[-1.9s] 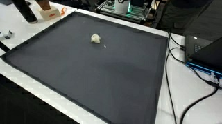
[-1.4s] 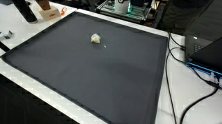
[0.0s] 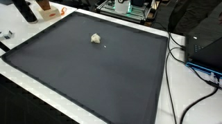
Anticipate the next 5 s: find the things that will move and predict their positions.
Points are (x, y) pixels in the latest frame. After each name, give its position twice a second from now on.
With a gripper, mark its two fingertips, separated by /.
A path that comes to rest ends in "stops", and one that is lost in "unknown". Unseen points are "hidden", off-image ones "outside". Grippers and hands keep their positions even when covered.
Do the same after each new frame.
wooden roller: hidden hidden hidden (87, 1) (84, 14) (85, 21) (85, 22) (86, 23) (86, 22) (86, 20) (88, 14)
gripper: outside outside outside outside (73, 1)/(79, 0) (75, 10)/(80, 9) (75, 13)/(80, 12) (76, 13)/(80, 12) (78, 12)/(81, 11) (77, 9)/(80, 9) (78, 0)/(81, 0)

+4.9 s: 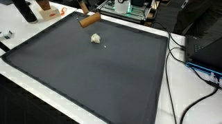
wooden roller: (88, 15) (92, 9) (93, 13) (95, 18) (95, 24) (96, 30) (97, 32) (98, 33) (99, 33) (98, 31) (96, 26)
gripper: (78, 2)/(80, 2) outside outside (89, 1)/(96, 8) (93, 11)/(100, 19) (97, 17)/(103, 25) (100, 20)/(106, 28) (102, 22)/(108, 30) (103, 22)/(109, 30) (102, 20)/(107, 28) (100, 14)/(105, 22)

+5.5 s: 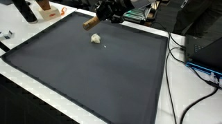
wooden roller: (94, 22) (91, 18) (88, 15) (90, 12) (94, 3) (97, 2) (100, 0) (100, 0) (100, 5) (100, 17) (101, 24)
gripper: (98, 10)/(103, 19) (95, 5)/(100, 15) outside/(96, 9) outside/(96, 1) outside outside outside outside outside (92, 6)/(101, 4) (95, 16)/(103, 14)

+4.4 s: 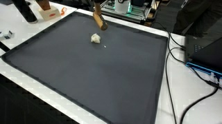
white dough: (96, 39) (96, 39) (96, 39) (96, 39) (95, 39) (93, 39) (91, 39) (88, 39) (87, 40) (85, 40) (83, 40)
wooden roller: (99, 16) (101, 23) (101, 27) (100, 28) (99, 30) (97, 31) (94, 30) (91, 30) (89, 31) (87, 32) (85, 32)
gripper: (91, 2)/(101, 1) (95, 15)/(103, 13) (96, 19)/(104, 17) (95, 21)/(102, 19) (94, 23)/(101, 21) (92, 24)/(99, 22) (89, 24)/(96, 22) (85, 23)/(93, 21) (83, 24)/(91, 23) (81, 25)/(89, 23) (78, 25)/(86, 24)

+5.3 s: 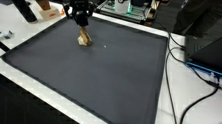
white dough: (83, 41) (82, 41) (81, 41) (80, 41) (79, 41) stops
wooden roller: (85, 33) (84, 33) (82, 34) (80, 34) (78, 34) (76, 34) (74, 34) (70, 31) (67, 29) (65, 18) (66, 8)
gripper: (78, 26)/(86, 24) (77, 26)/(85, 25) (75, 25)/(84, 25) (73, 25)/(82, 25) (70, 25)/(79, 25) (68, 25)/(77, 26) (66, 25)/(76, 26) (65, 25)/(74, 26) (59, 18)/(69, 21) (53, 3)/(64, 6) outside

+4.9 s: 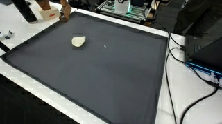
wooden roller: (65, 9) (70, 5) (74, 2) (77, 8) (80, 14) (83, 20) (86, 23) (88, 24) (90, 25) (91, 27) (91, 27)
gripper: outside outside outside outside outside (71, 6)/(79, 4) (74, 11)/(81, 8) (76, 13)/(83, 10) (78, 16)/(84, 13) (78, 19)/(84, 16) (79, 20)/(84, 17)

